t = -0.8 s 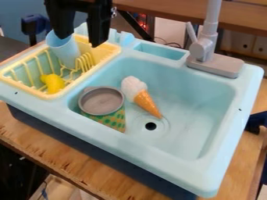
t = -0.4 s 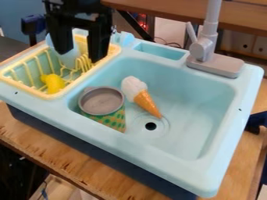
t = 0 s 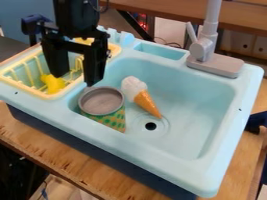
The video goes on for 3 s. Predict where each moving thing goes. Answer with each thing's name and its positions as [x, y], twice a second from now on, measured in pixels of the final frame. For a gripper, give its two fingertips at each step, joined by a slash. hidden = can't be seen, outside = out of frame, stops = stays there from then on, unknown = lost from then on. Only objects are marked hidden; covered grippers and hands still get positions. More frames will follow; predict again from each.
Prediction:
green and orange patterned can: [103, 111] [103, 111] [103, 111] [103, 111] [108, 112] [127, 115] [161, 124]
black robot gripper: [61, 75]/[93, 84] [69, 89]/[99, 99] [68, 92]/[97, 102] [70, 94]/[98, 103] [81, 98]/[108, 108] [104, 101]/[131, 113] [142, 106]/[170, 117]

